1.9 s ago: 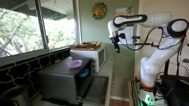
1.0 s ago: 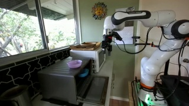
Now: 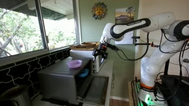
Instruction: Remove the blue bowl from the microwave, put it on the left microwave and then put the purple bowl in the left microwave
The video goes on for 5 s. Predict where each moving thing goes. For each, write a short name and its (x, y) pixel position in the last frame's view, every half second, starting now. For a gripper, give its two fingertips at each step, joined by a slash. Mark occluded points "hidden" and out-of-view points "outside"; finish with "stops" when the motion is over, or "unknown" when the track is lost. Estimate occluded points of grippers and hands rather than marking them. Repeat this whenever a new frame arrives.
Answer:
blue bowl: (82, 73) (82, 73) (82, 73) (82, 73) (82, 73) (82, 73) (83, 73) (84, 72) (85, 72) (88, 71) (94, 68)
gripper: (101, 63)/(94, 61) (98, 68)/(90, 64) (95, 72)/(88, 68) (93, 74)/(86, 69) (90, 73)/(86, 69) (92, 74)/(86, 69) (93, 75)/(86, 69) (94, 77)/(87, 71) (91, 77)/(87, 73) (89, 75)/(89, 74) (99, 76)/(98, 75)

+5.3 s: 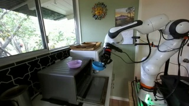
blue bowl: (99, 66) (93, 63) (87, 60) (83, 58) stops
purple bowl: (74, 64) (74, 64) (74, 64) (74, 64) (74, 64) (74, 64) (74, 64) (74, 64) (76, 65) (84, 67) (92, 70)
gripper: (105, 68)/(104, 68) (102, 59)/(102, 59) (93, 59)/(92, 59) (87, 61)/(86, 60) (88, 58)/(84, 56) (92, 57)/(83, 54) (88, 63)/(80, 60) (84, 65)/(76, 62) (82, 65)/(79, 64) (92, 64)/(91, 63) (102, 68)/(102, 68)

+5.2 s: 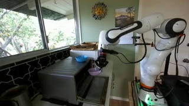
purple bowl: (95, 71) (91, 71) (88, 71) (85, 71) (84, 72) (82, 72) (81, 73) stops
gripper: (101, 71)/(101, 71) (97, 73)/(96, 73) (93, 73)/(92, 73) (90, 75)/(89, 75) (90, 77)/(87, 75) (88, 75)/(86, 73) (88, 74)/(85, 72) (91, 76)/(84, 70) (94, 75)/(86, 69) (103, 68)/(95, 66) (107, 58)/(102, 58)

